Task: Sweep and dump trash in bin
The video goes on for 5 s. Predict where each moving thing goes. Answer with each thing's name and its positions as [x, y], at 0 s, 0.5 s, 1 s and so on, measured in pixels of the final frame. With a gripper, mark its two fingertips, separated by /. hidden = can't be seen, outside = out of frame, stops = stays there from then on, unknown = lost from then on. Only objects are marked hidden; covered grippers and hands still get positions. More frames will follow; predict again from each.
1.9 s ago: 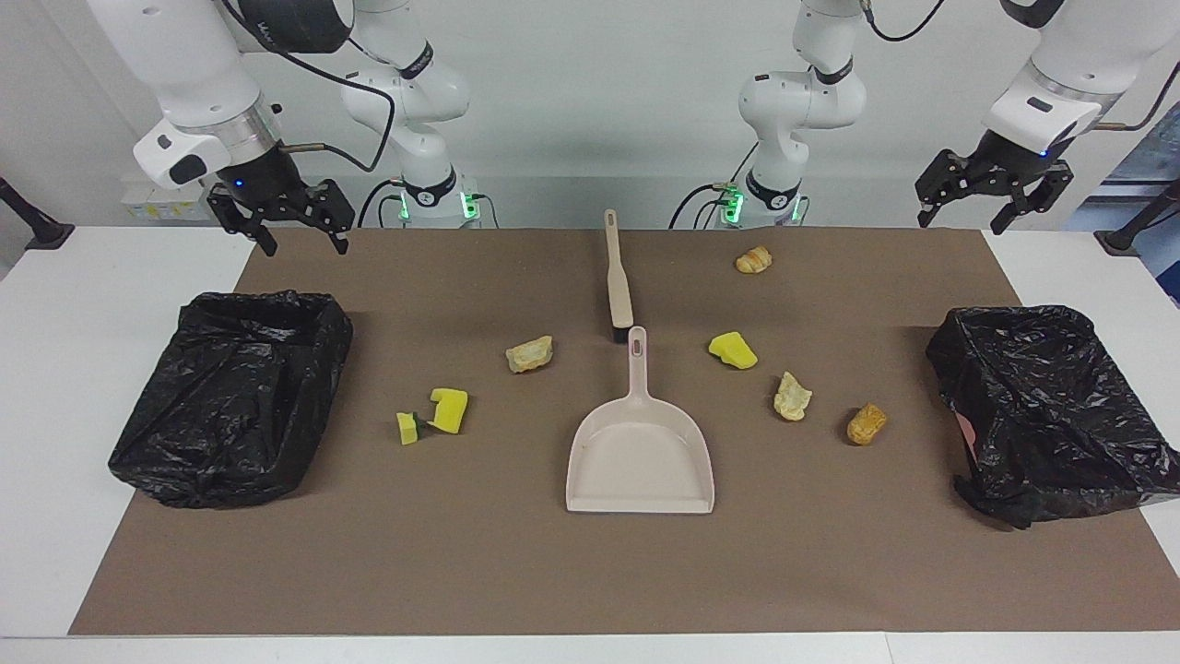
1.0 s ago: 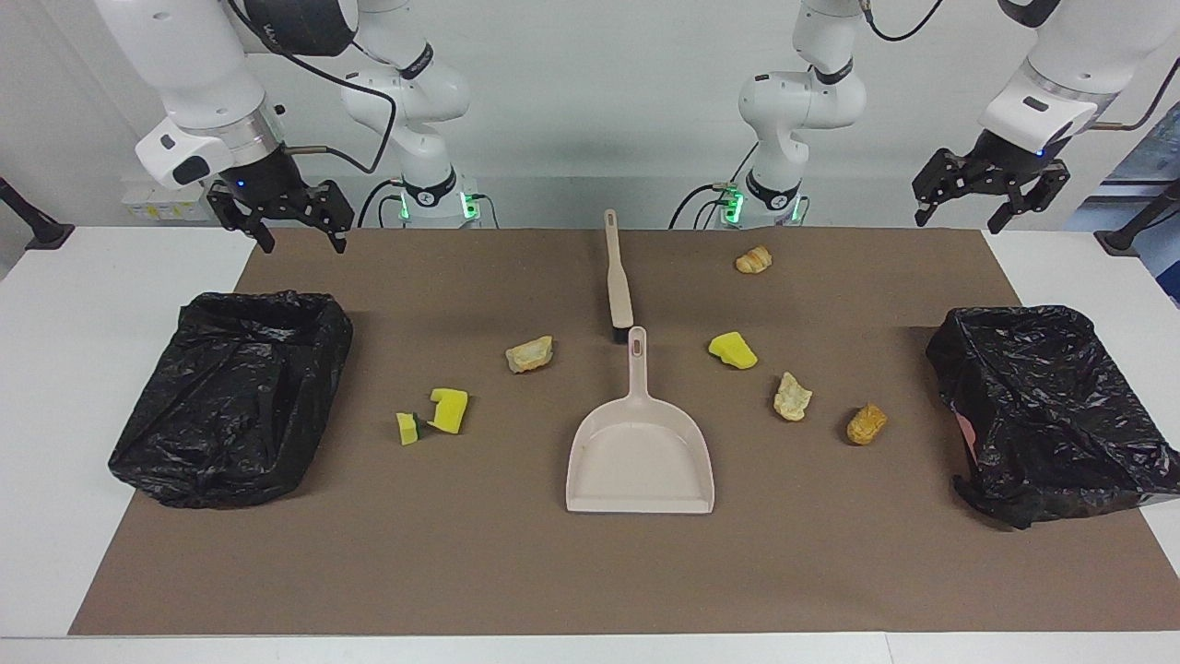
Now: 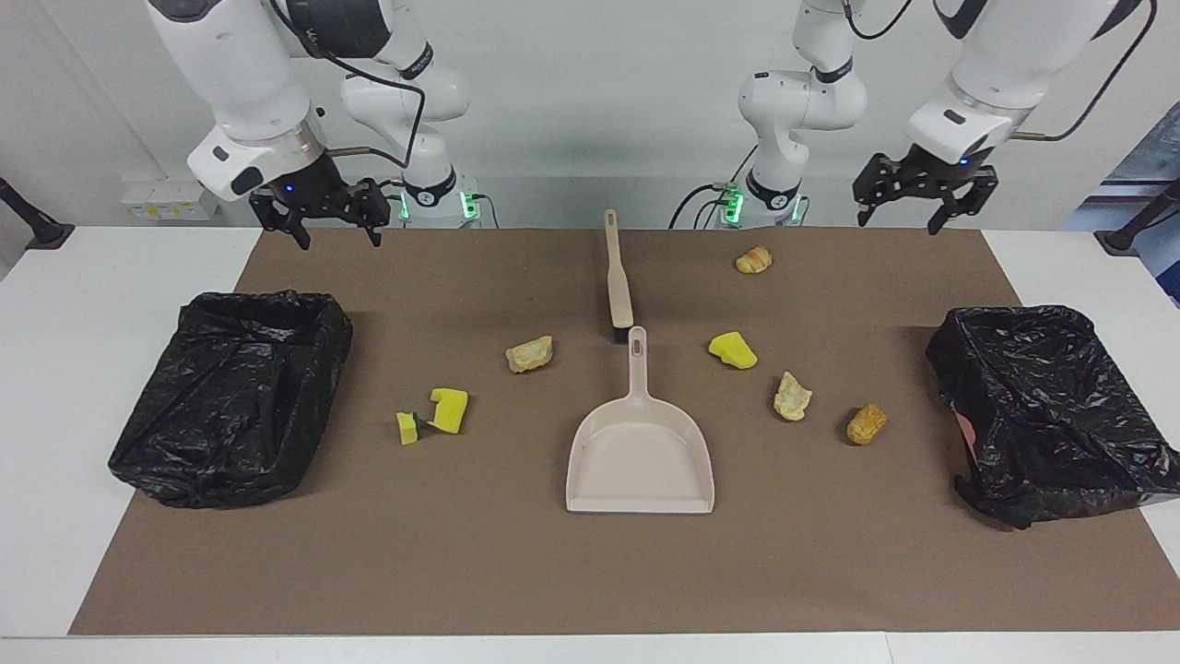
pale pink dustpan: [640, 444] [640, 444] [640, 444] [640, 444] [640, 444] [640, 444] [640, 443] [640, 444] [630, 449] [620, 435] [611, 402]
beige hand brush with black bristles: [618, 282] [618, 282] [618, 282] [618, 282] [618, 282] [618, 282] [621, 281] [653, 278] [719, 291] [817, 338] [908, 387]
robot's left gripper: [868, 222]/[933, 229] [732, 239]/[790, 243] [660, 246]/[711, 249] [613, 247]/[659, 250] [596, 251]/[639, 254] [594, 245]/[630, 248] [609, 247]/[621, 248] [638, 237]/[650, 237] [698, 243]/[711, 241] [790, 290]/[804, 288] [883, 333]/[898, 332]
robot's right gripper: [307, 245]/[372, 242] [368, 285]/[432, 281] [467, 330]/[525, 328] [545, 362]/[599, 362] [597, 374]/[651, 376] [612, 386]/[653, 387] [630, 373]/[667, 373] [614, 373]/[647, 373] [616, 377]/[634, 377] [579, 374]/[596, 369] [539, 348]/[552, 336]

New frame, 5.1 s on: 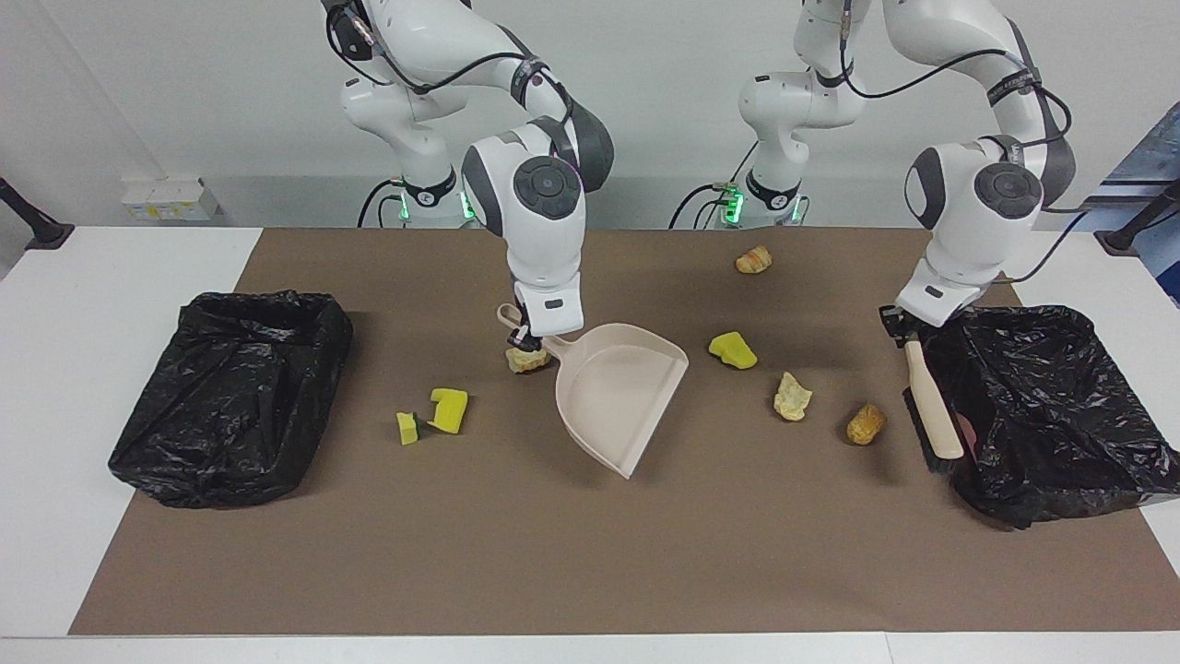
pale pink dustpan: [608, 389] [593, 365] [602, 355] [611, 351] [612, 354] [614, 358] [603, 364] [609, 359] [620, 346] stops
beige hand brush with black bristles: [929, 398] [936, 410] [883, 399] [817, 382] [759, 365] [671, 334] [688, 312] [734, 284] [770, 247] [781, 225] [775, 225]
yellow sponge piece: [732, 349] [732, 349] [732, 349] [726, 345] [706, 333] [670, 311] [658, 322] [659, 322] [660, 311] stops
pale cream food scrap: [791, 397] [791, 397] [789, 395] [768, 387] [712, 369] [637, 345] [625, 349] [629, 344] [637, 331] stops
orange-brown nugget: [865, 424] [865, 424] [844, 421] [791, 412] [733, 396] [636, 372] [613, 372] [619, 366] [627, 354] stops
robot's left gripper: [900, 343]/[916, 342] [920, 354]/[936, 354] [871, 342]/[886, 343] [819, 329]/[833, 331] [761, 315]/[774, 317] [668, 285]/[681, 287] [673, 263]/[686, 265] [705, 233]/[717, 229] [725, 207]/[734, 199] [730, 195]/[737, 185] [723, 201]/[730, 191]

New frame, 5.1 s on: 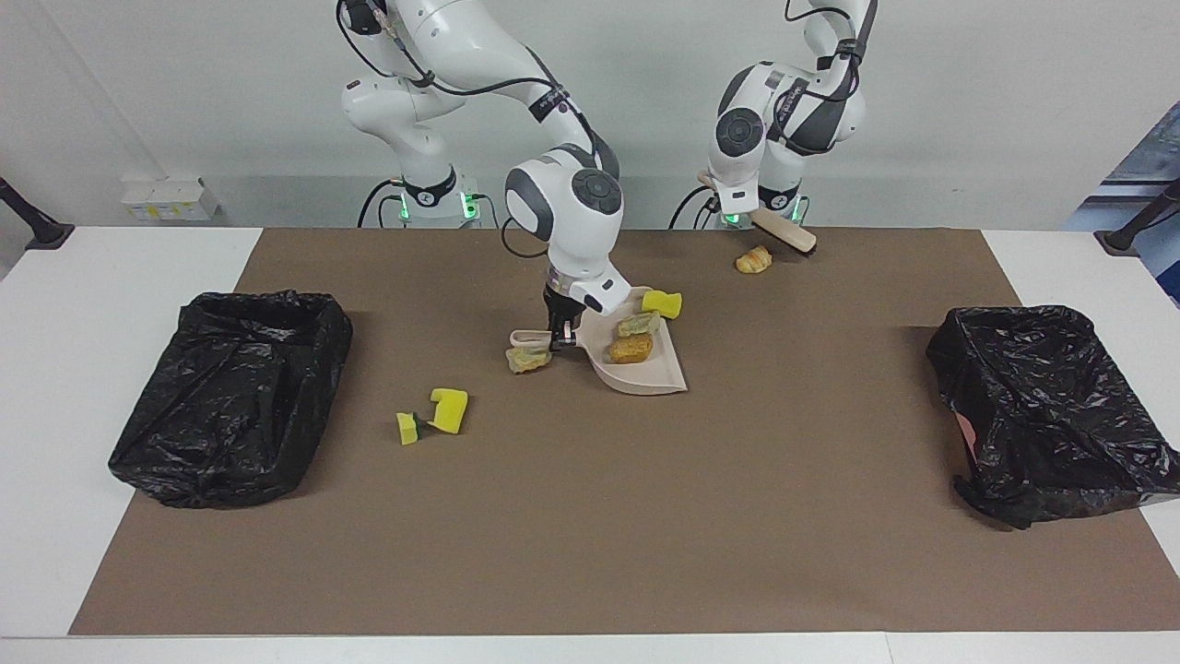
pale pink dustpan: [623, 341] [613, 340] [606, 338] [606, 340] [611, 346] [615, 353] [605, 358] [574, 343] [500, 331] [387, 324] [264, 319]
beige hand brush with black bristles: [774, 225] [767, 240] [754, 265] [719, 292] [679, 302] [646, 305] [658, 288] [663, 270] [650, 242] [642, 237] [636, 239]
yellow sponge piece: [662, 303] [649, 303] [642, 303] [644, 304] [625, 319] [598, 338] [590, 339] [555, 324] [480, 315] [370, 308] [251, 301]
pale cream food scrap: [638, 325] [625, 323] [618, 322] [620, 323] [614, 339] [604, 358] [594, 363] [559, 352] [485, 345] [375, 340] [254, 335]
orange-brown nugget: [629, 349] [620, 347] [613, 346] [615, 346] [619, 359] [622, 377] [614, 382] [583, 369] [510, 363] [400, 357] [279, 350]
small tan pastry piece: [752, 260] [752, 260] [739, 279] [703, 304] [661, 321] [627, 334] [625, 332] [592, 315] [520, 302] [416, 295] [304, 289]
robot's left gripper: [722, 202]/[729, 192] [718, 210]/[726, 202] [713, 230]/[722, 222] [686, 254]/[696, 249] [641, 261]/[653, 258] [623, 264]/[635, 264] [643, 241]/[655, 241] [648, 224]/[661, 224] [635, 201]/[647, 201] [623, 201]/[635, 200] [623, 207]/[635, 206]
robot's right gripper: [555, 350]/[553, 337] [549, 349]/[547, 335] [539, 343]/[537, 330] [539, 341]/[538, 328] [543, 342]/[544, 329] [550, 344]/[551, 331] [537, 348]/[538, 335] [501, 340]/[502, 325] [419, 340]/[419, 323] [311, 342]/[311, 325] [175, 333]/[177, 316]

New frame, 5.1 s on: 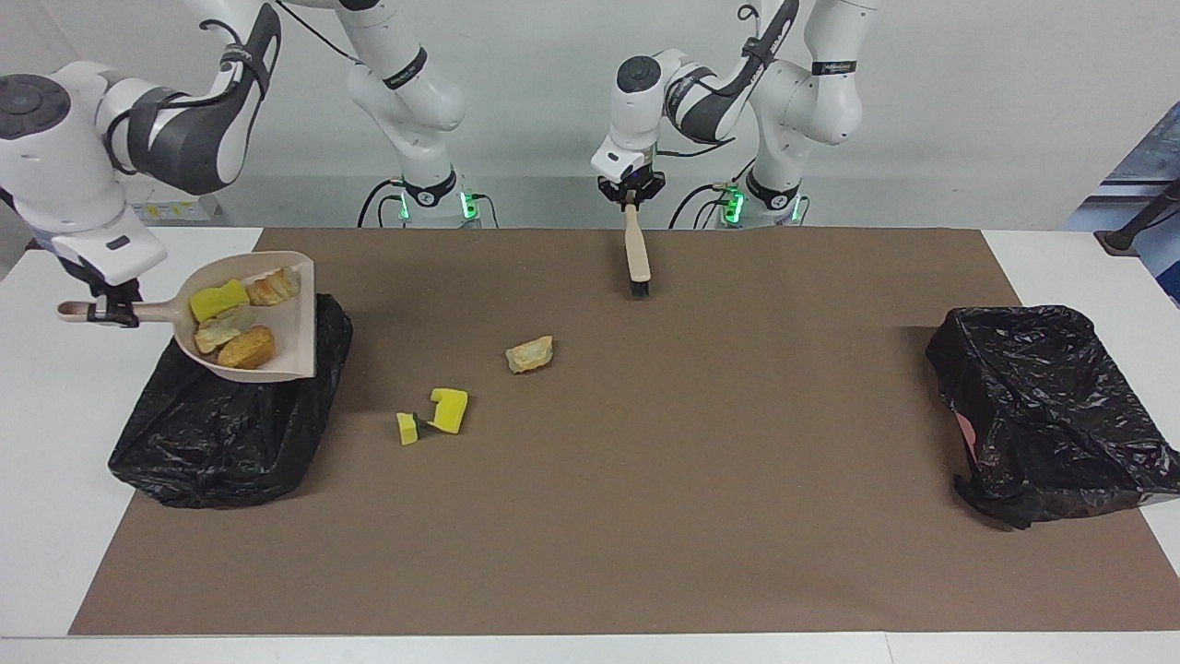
pale pink dustpan: [230, 317] [155, 339] [147, 352] [133, 337] [124, 322] [135, 334] [168, 325] [254, 336] [319, 356] [409, 369] [524, 385]
yellow sponge piece: [218, 299] [147, 314] [182, 340] [196, 333] [194, 320] [216, 350] [212, 363] stops
pale cream food scrap: [221, 334] [145, 345] [209, 377] [245, 387] stops
orange-brown nugget: [245, 349] [166, 373] [203, 409] [222, 421] stops
small tan pastry piece: [273, 288] [208, 314] [249, 345] [281, 351] [289, 347] [289, 347] [289, 347] hidden [289, 347] stops
robot's left gripper: [621, 209]/[633, 208] [621, 212]/[632, 212] [623, 220]/[639, 220] [619, 242]/[652, 243] [664, 308]/[714, 310] [760, 337]/[820, 337] [849, 282]/[918, 281] [898, 227]/[969, 228] [899, 220]/[968, 221] [905, 219]/[974, 220] [910, 217]/[979, 218]
robot's right gripper: [137, 326]/[140, 309] [37, 313]/[48, 296] [49, 322]/[62, 305] [16, 281]/[30, 264] [17, 266]/[29, 249] [31, 281]/[40, 262] [63, 269]/[76, 253] [161, 295]/[174, 280] [235, 291]/[254, 281] [370, 293]/[389, 287] [505, 306]/[523, 304]

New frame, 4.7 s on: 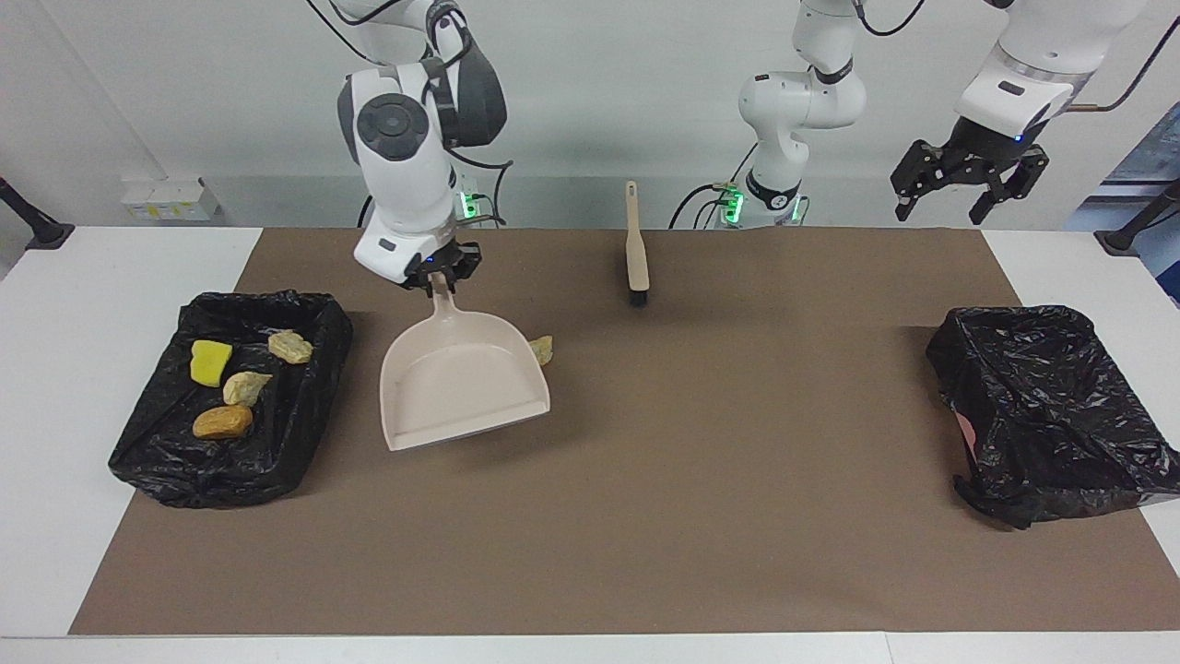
pale pink dustpan: [461, 373] [566, 401] [628, 431] [645, 433] stops
robot's left gripper: [906, 217]/[974, 219] [912, 217]/[980, 218] [909, 215]/[977, 216] [909, 214]/[977, 216] [899, 223]/[968, 226] [790, 281]/[854, 291] [694, 326]/[750, 337] [627, 350]/[678, 359] [628, 358]/[679, 366] [633, 367]/[668, 373] [650, 371]/[667, 377]
robot's right gripper: [435, 294]/[454, 290] [553, 321]/[571, 320] [624, 360]/[640, 361] [623, 360]/[658, 360] [612, 336]/[664, 335] [577, 281]/[628, 282] [592, 242]/[639, 241] [608, 216]/[651, 217] [611, 220]/[648, 222] [617, 223]/[644, 223] [624, 224]/[635, 224]

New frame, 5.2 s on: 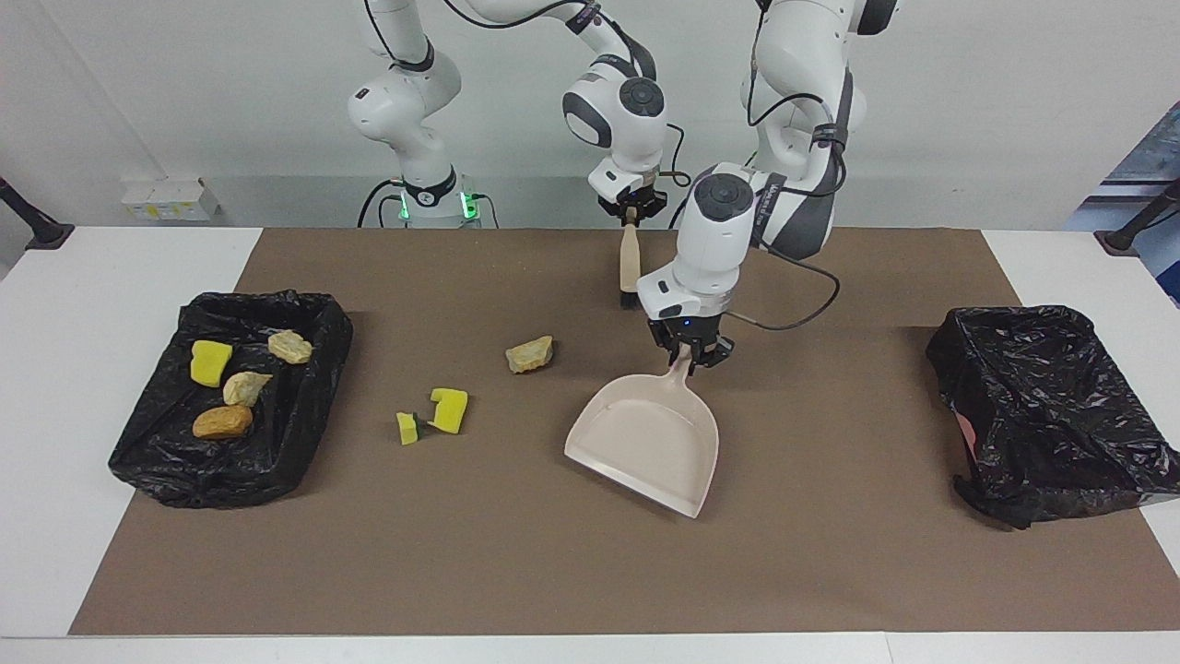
pale pink dustpan: [649, 433] [662, 403] [652, 372] [634, 348] [623, 339] [621, 338] [625, 339] [642, 345] [675, 352] [721, 356] [791, 349]
beige hand brush with black bristles: [629, 253] [575, 273] [480, 334] [403, 381] [396, 397] [468, 387] [554, 354] [590, 335] [597, 316] [601, 296] [629, 278]
beige bread-like chunk: [529, 354] [529, 354] [529, 354] [529, 354] [529, 354] [537, 350] [569, 328] [596, 319] [627, 321] [666, 323] [732, 314]
notched yellow sponge piece: [448, 409] [448, 409] [448, 409] [448, 409] [457, 405] [497, 387] [587, 354] [640, 341] [680, 344] [724, 347] [795, 339]
small yellow and green sponge piece: [411, 428] [411, 428] [411, 428] [411, 428] [427, 424] [484, 408] [573, 373] [627, 362] [666, 363] [710, 366] [784, 360]
robot's left gripper: [676, 364]/[692, 371] [712, 340]/[726, 351] [708, 322]/[718, 333] [681, 303]/[689, 315] [674, 299]/[680, 311] [673, 299]/[680, 311] [676, 300]/[683, 313] [696, 313]/[702, 326] [717, 326]/[721, 339] [782, 331]/[787, 345] [875, 316]/[883, 330]
robot's right gripper: [625, 225]/[636, 225] [580, 234]/[592, 235] [477, 292]/[491, 293] [367, 339]/[383, 339] [377, 355]/[391, 354] [452, 349]/[465, 346] [531, 320]/[543, 317] [577, 299]/[589, 295] [576, 279]/[588, 276] [590, 256]/[603, 255] [624, 246]/[636, 245]

